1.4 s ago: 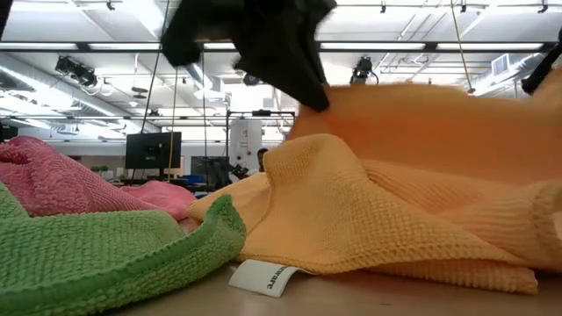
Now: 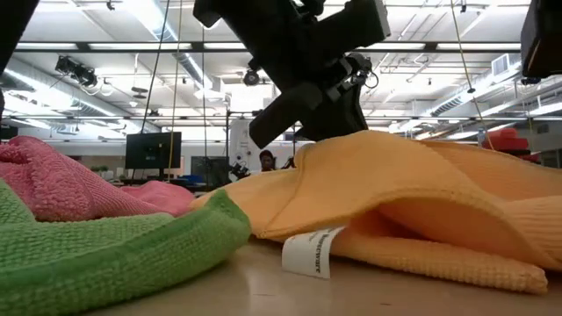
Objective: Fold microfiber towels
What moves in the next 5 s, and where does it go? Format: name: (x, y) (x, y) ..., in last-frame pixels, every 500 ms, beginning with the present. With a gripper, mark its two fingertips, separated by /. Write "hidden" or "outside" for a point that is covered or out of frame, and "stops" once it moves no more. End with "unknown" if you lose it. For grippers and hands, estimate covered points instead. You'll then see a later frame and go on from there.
orange microfiber towel: (404, 211) (400, 211) (397, 211) (395, 211) (397, 211) (399, 209) (400, 210) (400, 211) (400, 208) (404, 197) (422, 190)
robot's left gripper: (375, 158)/(373, 163) (380, 141)/(376, 154) (390, 107)/(387, 119) (318, 90)/(286, 104) (305, 209)/(257, 234) (340, 181)/(302, 212) (365, 175)/(344, 195) (327, 220)/(304, 236) (317, 222)/(315, 224) (419, 30)/(418, 31) (536, 64)/(536, 64)

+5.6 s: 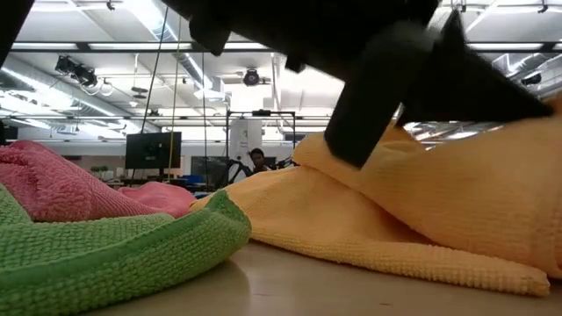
orange microfiber towel: (426, 207) (424, 211) (421, 214) (421, 213) (422, 211) (423, 209) (408, 214) (408, 215) (412, 214) (415, 214) (417, 213)
robot's left gripper: (553, 112)/(553, 113) (545, 138)/(546, 139) (543, 146)/(544, 147) (545, 146)/(545, 147) (553, 135)/(553, 136) (548, 79)/outside (437, 91)/(440, 100) (394, 121)/(385, 136) (343, 141)/(303, 175) (385, 178)/(341, 214) (398, 156)/(373, 182)
robot's right gripper: outside outside outside/(557, 144) outside/(555, 154) (557, 154)/(549, 158) outside outside (548, 205)/(541, 206) outside outside outside

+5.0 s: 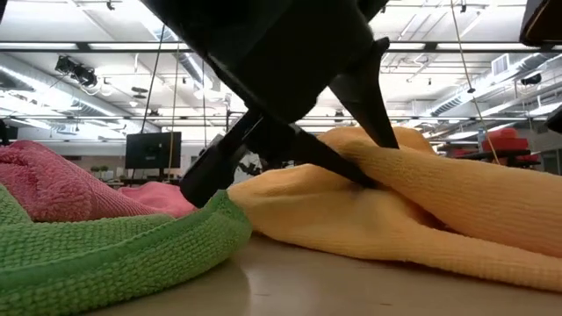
orange microfiber towel: (417, 213) (426, 197) (432, 176) (424, 176) (417, 177) (413, 178) (408, 192) (397, 221) (407, 223) stops
robot's left gripper: (398, 156)/(373, 182) (385, 131)/(381, 135) (329, 103)/(323, 107) (286, 111)/(278, 114) (284, 119)/(278, 120) (244, 111)/(224, 109) (259, 105)/(189, 99) (254, 92)/(153, 82) (308, 50)/(243, 38) (319, 69)/(278, 61) (314, 70)/(272, 62)
robot's right gripper: outside outside outside/(429, 36) outside/(374, 16) (425, 15)/(358, 81) outside/(542, 163) outside/(554, 154) outside (560, 200)/(524, 178) outside/(560, 137) outside

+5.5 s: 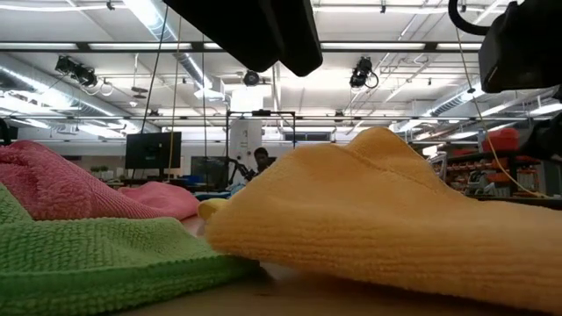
orange microfiber towel: (409, 223) (404, 223) (416, 221) (427, 219) stops
robot's left gripper: (311, 70)/(272, 64) (309, 72)/(273, 66) (307, 73)/(272, 68) (306, 73)/(272, 68) (314, 77)/(280, 71) (328, 108)/(313, 122) (289, 191)/(282, 197) (314, 171)/(313, 164) (325, 197)/(331, 169) (295, 192)/(292, 152) (336, 185)/(344, 147)

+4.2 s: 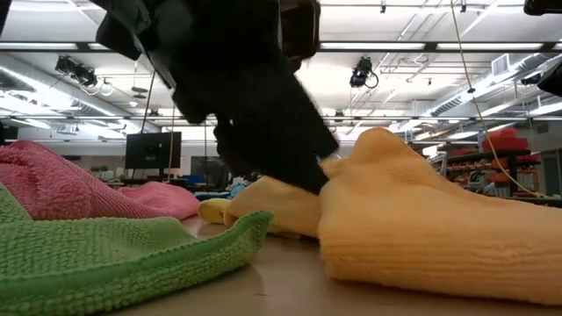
orange microfiber towel: (428, 221) (428, 221) (428, 220) (429, 219) (427, 201) (424, 193) (423, 193) (423, 194) (423, 194) (426, 188) (438, 164)
robot's left gripper: (325, 188)/(329, 150) (301, 205)/(303, 171) (358, 159)/(365, 114) (361, 161)/(371, 134) (383, 98)/(382, 93) (373, 71)/(370, 66) (373, 70)/(371, 66) (368, 77)/(366, 74) (363, 90)/(360, 86) (363, 92)/(358, 84) (351, 44)/(347, 36)
robot's right gripper: outside outside outside outside outside/(517, 95) (469, 54)/(416, 91) (516, 120)/(446, 153) outside/(547, 202) outside outside outside

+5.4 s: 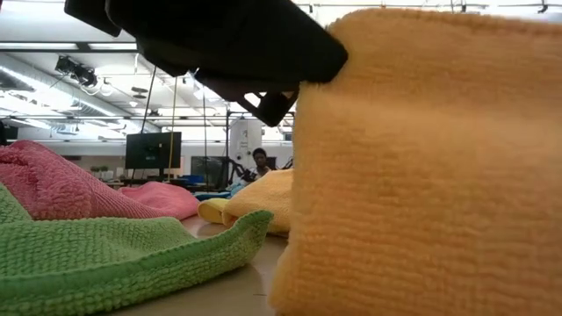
orange microfiber towel: (435, 171) (448, 176) (426, 237) (426, 237) (428, 241) (428, 244) (434, 233) (437, 225) (428, 234) (422, 237) (432, 234)
robot's left gripper: (336, 69)/(334, 66) (281, 32)/(272, 22) (334, 148)/(319, 128) (426, 170)/(445, 137) (492, 213)/(539, 206) (488, 228)/(529, 228) (535, 202)/(538, 202) (510, 97)/(512, 95) (372, 215)/(372, 215) (359, 219)/(360, 221) (353, 217)/(353, 233)

